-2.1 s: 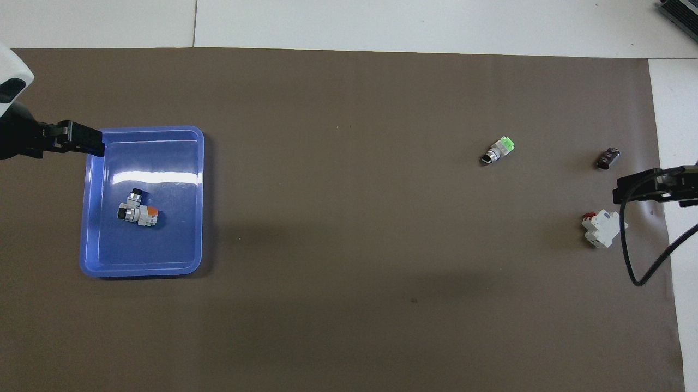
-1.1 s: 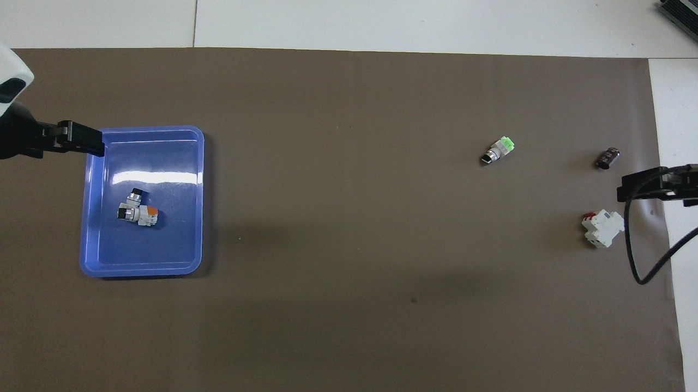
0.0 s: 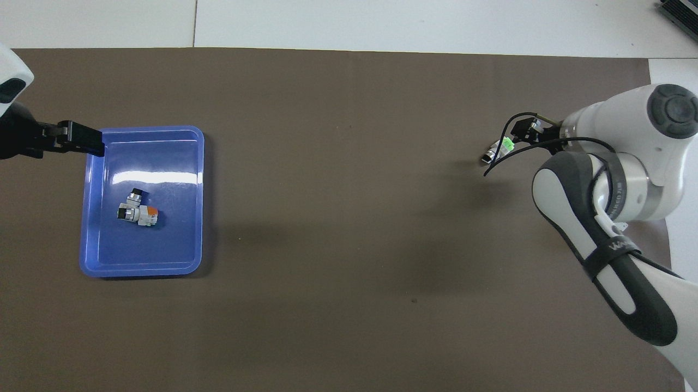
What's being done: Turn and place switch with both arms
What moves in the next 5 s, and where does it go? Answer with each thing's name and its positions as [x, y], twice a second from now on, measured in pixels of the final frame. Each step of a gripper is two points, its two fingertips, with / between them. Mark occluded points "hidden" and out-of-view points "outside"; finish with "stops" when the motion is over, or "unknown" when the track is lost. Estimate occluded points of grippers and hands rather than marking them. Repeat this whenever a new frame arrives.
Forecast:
green and white rotary switch: [498, 150] [498, 150] [498, 150] [498, 150] [499, 151] [490, 149] [460, 139] [366, 152] [302, 163] [287, 183] [289, 185]
robot's left gripper: [99, 150]/[40, 151] [99, 150]/[40, 151] [99, 150]/[40, 151] [99, 150]/[40, 151] [99, 150]/[40, 151] [99, 150]/[40, 151] [99, 150]/[40, 151] [99, 150]/[40, 151] [136, 145]/[85, 154] [194, 142]/[163, 161] [240, 159]/[221, 180]
robot's right gripper: [550, 159]/[514, 139] [518, 157]/[490, 133] [516, 159]/[489, 135] [515, 158]/[489, 134] [504, 153]/[492, 142] [491, 148]/[482, 135] [461, 149]/[455, 128] [357, 166]/[358, 141] [295, 183]/[298, 158] [286, 199]/[289, 174] [290, 199]/[291, 175]

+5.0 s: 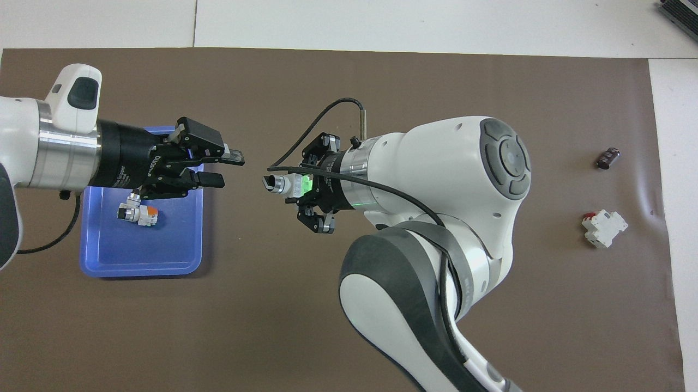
green and white rotary switch: [289, 185] [290, 185] [291, 184] [292, 183] [292, 184] [294, 183] [298, 176] [299, 172] [297, 173] [294, 176] [288, 174]
robot's left gripper: [241, 158]/[222, 179] [268, 163]/[252, 181] [273, 171]/[262, 183] [275, 179]/[271, 183] [275, 181]/[271, 184] [275, 180]/[272, 185] [279, 170]/[278, 177] [278, 166]/[279, 172] [276, 168]/[279, 173] [272, 172]/[275, 175] [270, 171]/[273, 174]
robot's right gripper: [290, 199]/[292, 175] [291, 199]/[293, 175] [292, 198]/[294, 174] [294, 198]/[295, 174] [294, 199]/[296, 175] [294, 199]/[296, 175] [299, 192]/[301, 167] [299, 187]/[301, 163] [298, 189]/[301, 164] [295, 192]/[297, 168] [293, 191]/[296, 167]

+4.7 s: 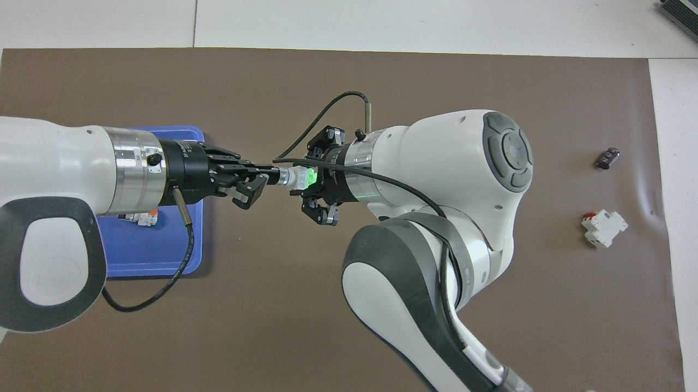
green and white rotary switch: [293, 176] [285, 173] [273, 171] [242, 175] [188, 186] [158, 199] [164, 207] stops
robot's left gripper: [271, 172]/[275, 175] [269, 171]/[273, 174] [246, 162]/[250, 165] [226, 171]/[230, 174] [147, 180]/[150, 184] [139, 196]/[141, 200] [149, 204]/[149, 208] [139, 176]/[134, 193] [127, 132]/[114, 149] [106, 137]/[84, 150] [91, 174]/[57, 179]
robot's right gripper: [294, 191]/[297, 168] [293, 191]/[295, 167] [298, 199]/[302, 156] [333, 212]/[322, 156] [401, 180]/[364, 139] [509, 142]/[462, 122] [618, 156]/[564, 149] [655, 201]/[596, 195] [663, 199]/[603, 194] stops

